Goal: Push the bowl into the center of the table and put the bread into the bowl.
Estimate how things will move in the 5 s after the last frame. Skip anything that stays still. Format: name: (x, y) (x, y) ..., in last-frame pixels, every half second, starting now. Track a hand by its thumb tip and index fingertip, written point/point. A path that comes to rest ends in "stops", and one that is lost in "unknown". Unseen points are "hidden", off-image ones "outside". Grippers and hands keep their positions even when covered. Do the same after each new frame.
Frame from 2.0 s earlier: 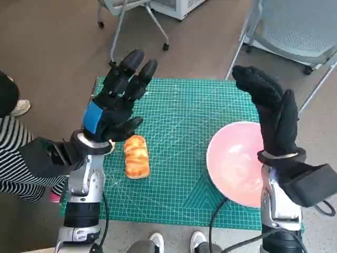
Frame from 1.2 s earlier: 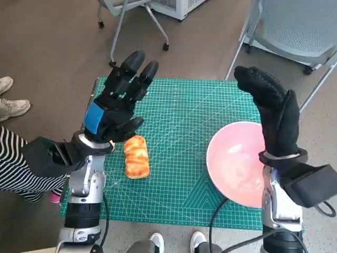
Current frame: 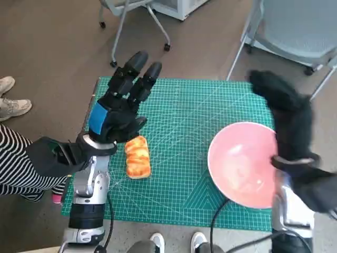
pink bowl: (252, 164) (252, 164) (251, 163) (250, 163) (233, 154) (204, 147) (189, 144) (182, 141) stops
left robot hand: (145, 120)/(160, 64) (146, 119)/(159, 62) (145, 119)/(159, 62) (143, 119)/(158, 63) (139, 119)/(154, 63) (130, 121)/(143, 64) (126, 124)/(135, 67) (123, 125)/(130, 68) (122, 125)/(130, 69) (123, 127)/(130, 68) (118, 133)/(124, 70)
right robot hand: (307, 98)/(251, 74) (336, 119)/(316, 94) (331, 132)/(304, 109) (326, 145)/(293, 125) (300, 138)/(266, 123) (270, 118)/(237, 108) (254, 98)/(225, 90) (249, 84)/(219, 78) (264, 78)/(226, 68) (270, 82)/(222, 66) (270, 90)/(219, 69)

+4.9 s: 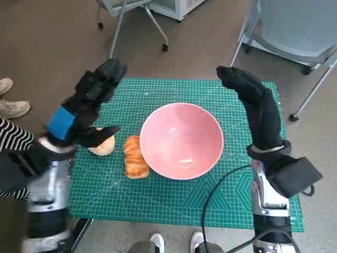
pink bowl: (182, 141) (182, 141) (182, 141) (182, 141) (182, 141) (182, 140) (179, 141) (189, 142) (211, 161) (208, 143) (209, 142)
left robot hand: (119, 128)/(125, 67) (112, 153)/(120, 83) (105, 163)/(125, 98) (111, 169)/(133, 112) (118, 172)/(140, 122) (128, 169)/(147, 123) (133, 171)/(150, 131) (132, 171)/(146, 131) (130, 169)/(145, 131) (130, 169)/(144, 131) (133, 168)/(147, 133)
right robot hand: (269, 90)/(219, 69) (274, 93)/(221, 69) (277, 92)/(223, 68) (277, 91)/(224, 68) (277, 91)/(225, 67) (279, 91)/(226, 67) (281, 91)/(227, 66) (284, 91)/(229, 66) (283, 93)/(228, 69) stops

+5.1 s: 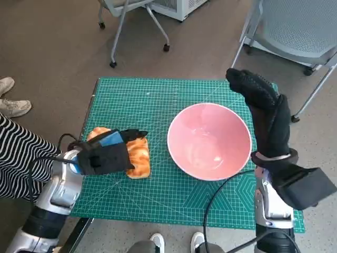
long ridged bread roll: (136, 157) (140, 157) (141, 157) (140, 157) (139, 158) (147, 147) (161, 129) (176, 116) (195, 125) (209, 135) (212, 134)
left robot hand: (134, 168)/(147, 133) (137, 167)/(151, 132) (138, 166)/(152, 139) (136, 166)/(151, 140) (134, 167)/(149, 140) (140, 157)/(158, 129) (151, 140)/(172, 109) (165, 128)/(188, 95) (188, 131)/(212, 104) (194, 133)/(224, 106) (185, 130)/(220, 89)
right robot hand: (283, 95)/(229, 71) (284, 96)/(230, 71) (285, 96)/(230, 71) (284, 96)/(230, 72) (284, 97)/(230, 72) (285, 97)/(231, 73) (286, 98)/(233, 74) (290, 100)/(235, 75) (300, 105)/(244, 77) (307, 110)/(251, 80) (308, 110)/(252, 79)

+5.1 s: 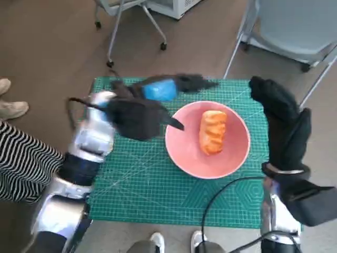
long ridged bread roll: (212, 132) (202, 132) (202, 132) (206, 132) (208, 132) stops
round bread bun: (101, 141) (101, 141) (101, 141) (101, 141) (101, 141) (101, 141) (103, 140) (107, 137) (121, 112) (158, 101) (187, 109)
left robot hand: (183, 128)/(217, 84) (124, 113)/(147, 58) (92, 127)/(109, 75) (96, 141)/(115, 92) (102, 148)/(122, 104) (101, 154)/(120, 116) (101, 153)/(119, 122) (103, 149)/(120, 125) (114, 125)/(135, 99) (151, 116)/(175, 86) (178, 123)/(205, 98)
right robot hand: (307, 110)/(252, 79) (305, 110)/(251, 80) (304, 109)/(248, 79) (305, 106)/(244, 77) (306, 105)/(243, 76) (309, 106)/(246, 77) (310, 108)/(248, 78) (311, 108)/(249, 78) (311, 106)/(249, 76) (310, 108)/(249, 78) (315, 110)/(253, 79)

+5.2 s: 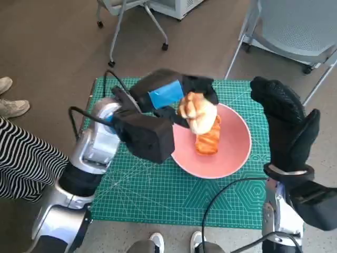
round bread bun: (198, 112) (192, 132) (190, 145) stops
left robot hand: (189, 126)/(216, 102) (182, 132)/(216, 106) (178, 128)/(216, 85) (184, 103)/(204, 40) (188, 80)/(185, 5) (177, 83)/(180, 12) (169, 87)/(177, 17) (164, 91)/(179, 20) (162, 89)/(176, 22) (158, 88)/(172, 24) (156, 92)/(169, 30)
right robot hand: (316, 111)/(254, 80) (325, 113)/(261, 79) (331, 110)/(267, 76) (336, 92)/(277, 60) (336, 74)/(281, 43) (332, 74)/(271, 42) (329, 74)/(265, 41) (326, 74)/(264, 42) (324, 73)/(262, 41) (309, 66)/(249, 38) (301, 63)/(244, 38)

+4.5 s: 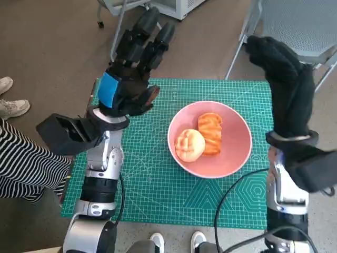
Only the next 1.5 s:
left robot hand: (158, 88)/(172, 24) (156, 92)/(169, 30) (152, 96)/(164, 35) (146, 98)/(155, 36)
right robot hand: (309, 66)/(249, 38) (301, 63)/(244, 38) (296, 61)/(240, 38) (298, 61)/(240, 38)

